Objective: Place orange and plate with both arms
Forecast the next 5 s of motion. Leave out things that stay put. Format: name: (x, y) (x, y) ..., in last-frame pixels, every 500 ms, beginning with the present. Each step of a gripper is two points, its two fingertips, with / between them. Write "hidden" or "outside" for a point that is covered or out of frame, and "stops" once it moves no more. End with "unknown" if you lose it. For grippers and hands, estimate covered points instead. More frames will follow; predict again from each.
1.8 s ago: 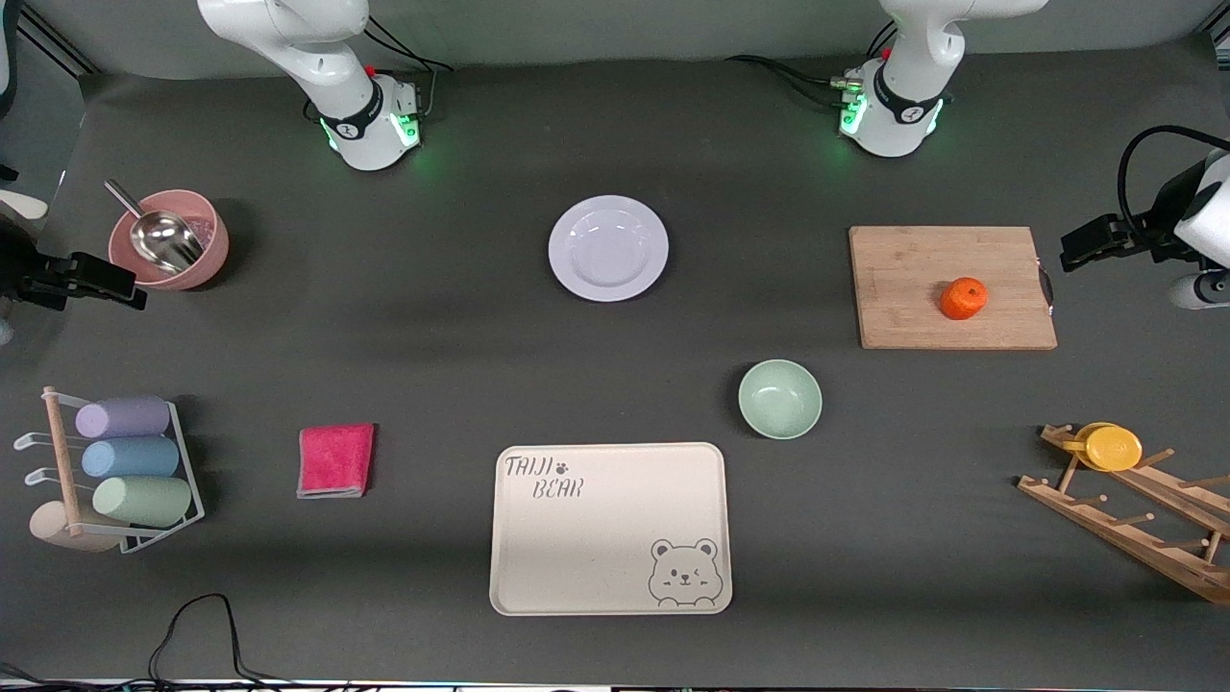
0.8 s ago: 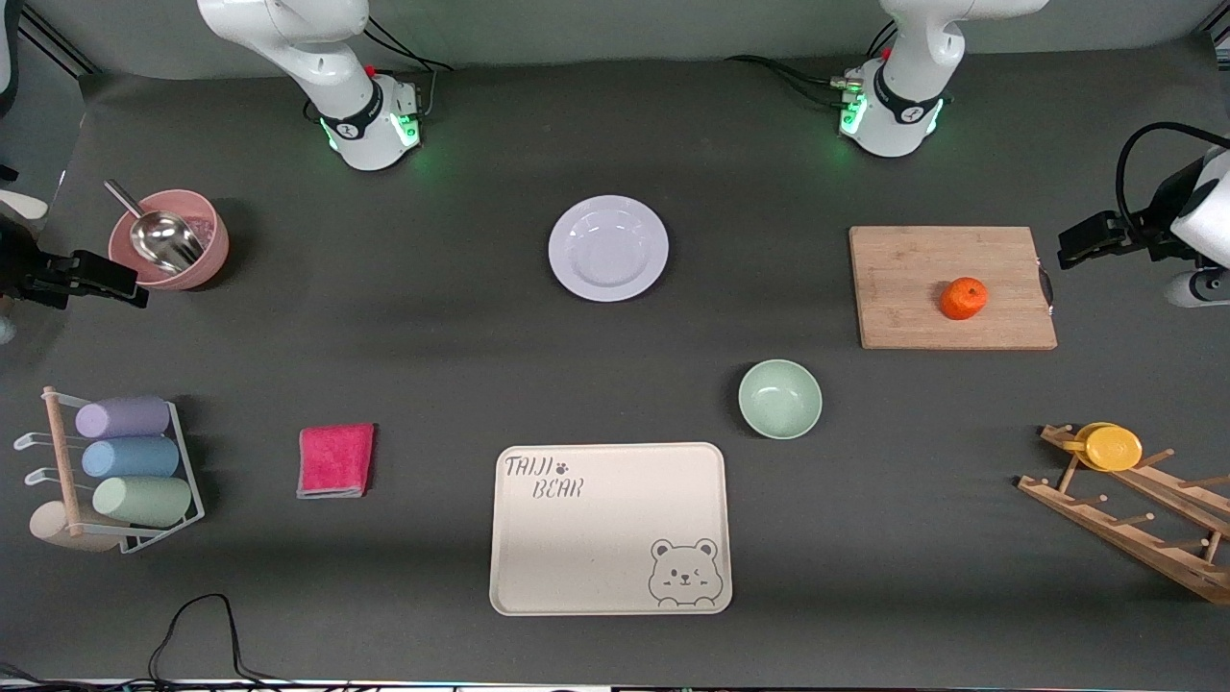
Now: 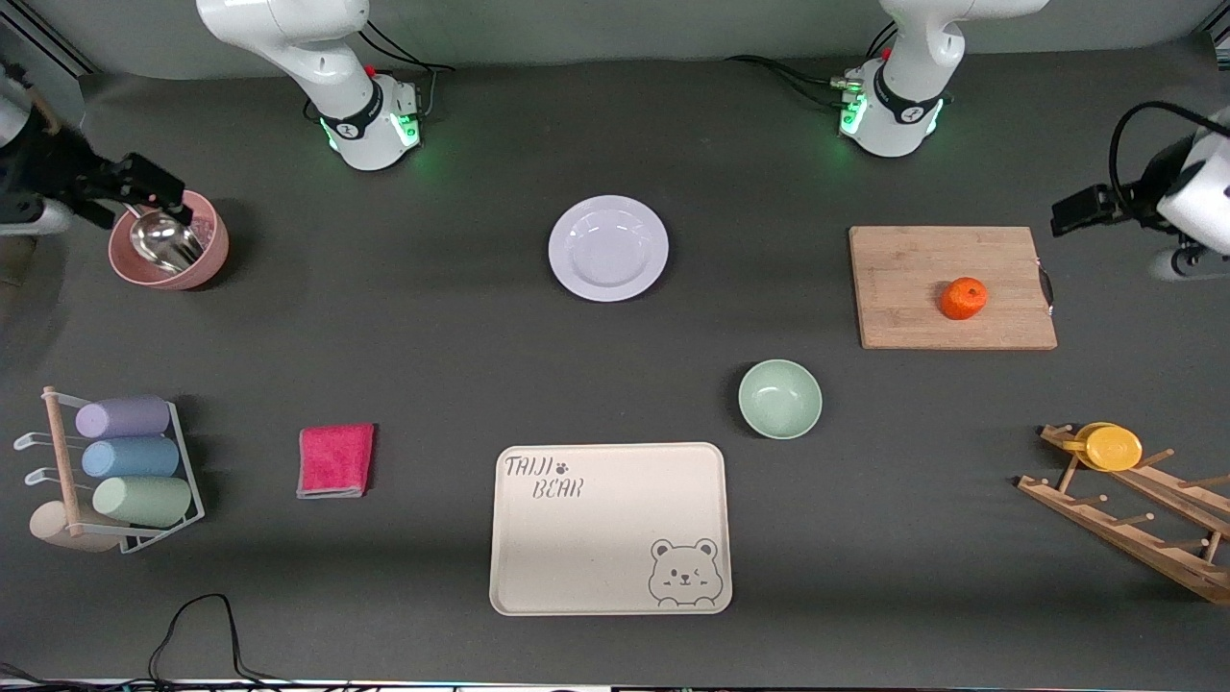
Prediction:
orange: (963, 298) (963, 298) (963, 298) (958, 300) (956, 300) (955, 300) (954, 301) (961, 303) (1003, 270) (957, 251) (812, 265)
robot's left gripper: (1058, 226)/(1139, 217) (1042, 183)/(1112, 173) (960, 267)/(1014, 259) (926, 291)/(975, 286) (926, 290)/(975, 287) (929, 286)/(978, 285) (932, 287)/(980, 286) (941, 289)/(977, 288) (983, 270)/(1026, 269) (958, 221)/(1008, 216) (750, 258)/(792, 247)
robot's right gripper: (116, 222)/(189, 219) (155, 202)/(223, 198) (232, 207)/(282, 191) (330, 239)/(361, 213) (403, 259)/(417, 231) (441, 281)/(447, 257) (457, 273)/(459, 254) (461, 272)/(463, 256) stops

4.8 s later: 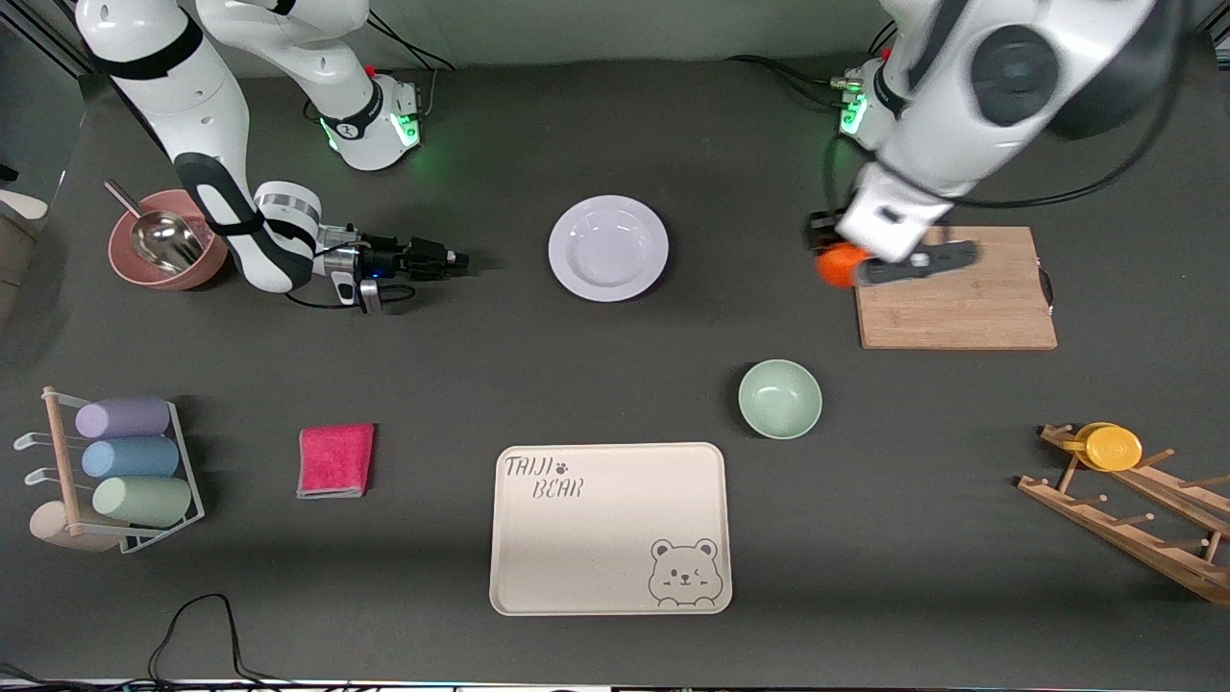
orange: (844, 263) (754, 268) (664, 273) (624, 268) (615, 262) stops
robot's left gripper: (822, 249)/(866, 240) (670, 263)/(708, 251) (622, 271)/(655, 259) (601, 262)/(632, 251) (593, 254)/(623, 243) (585, 257)/(629, 238) (613, 273)/(659, 253) (734, 314)/(790, 295) (909, 329)/(973, 316) (984, 307)/(1054, 295) (984, 306)/(1054, 294)
robot's right gripper: (467, 269)/(469, 260) (468, 270)/(470, 262) (468, 270)/(470, 262) (468, 270)/(470, 262) (468, 271)/(470, 262) (468, 270)/(470, 262) (485, 272)/(486, 263) (525, 273)/(528, 264) (551, 275)/(553, 265) (568, 270)/(571, 259) (569, 266)/(570, 265)

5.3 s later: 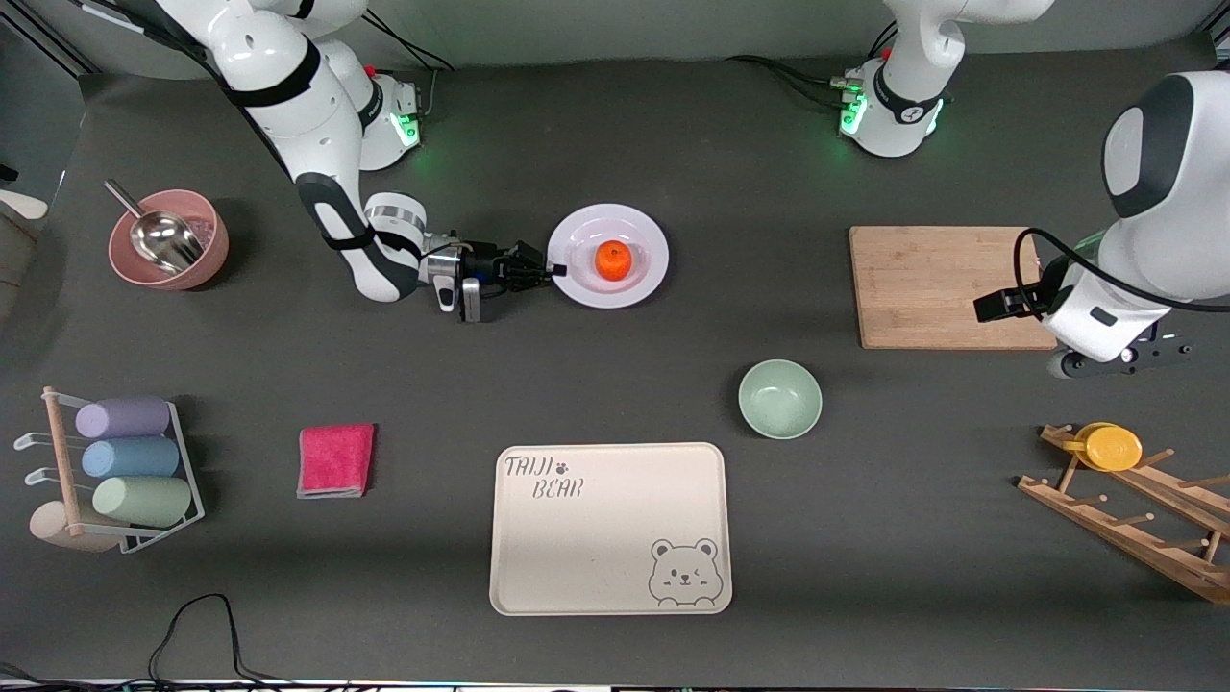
orange: (613, 259) (610, 283) (611, 330) (612, 430) (613, 496) (611, 510) stops
pale lavender plate: (607, 256) (605, 278) (605, 324) (606, 422) (607, 489) (605, 502) stops
robot's right gripper: (567, 271)/(567, 270) (556, 300)/(556, 299) (558, 339)/(558, 339) (554, 448)/(554, 447) (554, 515)/(554, 514) (556, 517)/(556, 516) (556, 517)/(556, 517) (554, 519)/(557, 517) (553, 520)/(558, 516) (524, 522)/(536, 516) (420, 511)/(449, 494)

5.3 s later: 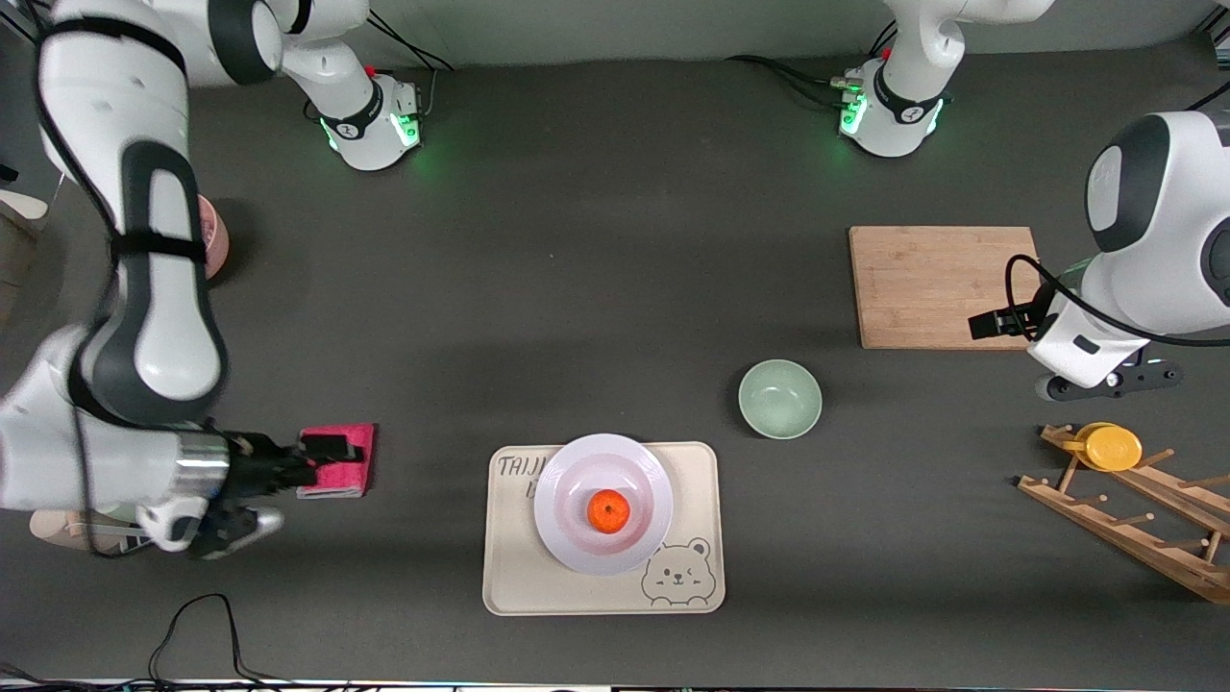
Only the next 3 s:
robot's left gripper: (983, 329)/(1054, 317) (983, 329)/(1055, 318) (983, 330)/(1055, 318) (983, 330)/(1055, 318) (983, 327)/(1055, 315) (989, 321)/(1062, 309) (1021, 281)/(1101, 267)
robot's right gripper: (313, 476)/(357, 455) (147, 365)/(211, 350) (97, 315)/(169, 308) stops

